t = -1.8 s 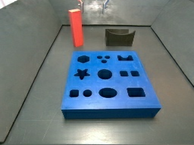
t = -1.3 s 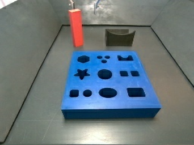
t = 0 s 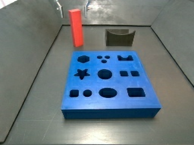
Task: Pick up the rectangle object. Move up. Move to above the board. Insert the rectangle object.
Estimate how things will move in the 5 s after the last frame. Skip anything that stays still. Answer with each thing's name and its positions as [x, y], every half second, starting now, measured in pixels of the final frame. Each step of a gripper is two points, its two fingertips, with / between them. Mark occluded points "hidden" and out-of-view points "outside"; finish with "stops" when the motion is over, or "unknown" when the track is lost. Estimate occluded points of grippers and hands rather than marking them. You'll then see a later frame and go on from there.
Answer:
red rectangular block: [76, 28] [76, 28] [72, 28] [71, 28] stops
gripper: [85, 18]/[65, 18] [83, 20]/[63, 21] [77, 21]/[68, 22] [76, 21]/[67, 22] stops

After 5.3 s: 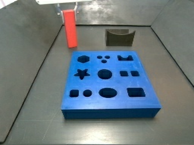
red rectangular block: [71, 29] [72, 20] [72, 12] [71, 6] [71, 2] [70, 0] [79, 3] [86, 5] [96, 9] [117, 15] [137, 24]
gripper: [75, 21]/[66, 22] [76, 12]/[67, 14] outside/[65, 0] outside outside outside outside outside outside outside outside

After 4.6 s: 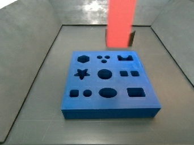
red rectangular block: [121, 17] [140, 25] [154, 33] [160, 45] [158, 60] [148, 64] [143, 66] [142, 74] [142, 77] [142, 80] [142, 83]
gripper: outside outside [170, 20]/[146, 22] [173, 36]/[150, 38] [171, 51]/[151, 53] [156, 55]/[136, 57] [153, 57]/[134, 59] [150, 68]/[132, 69] [150, 69]/[132, 70] [152, 75]/[134, 76] [161, 79]/[123, 80]

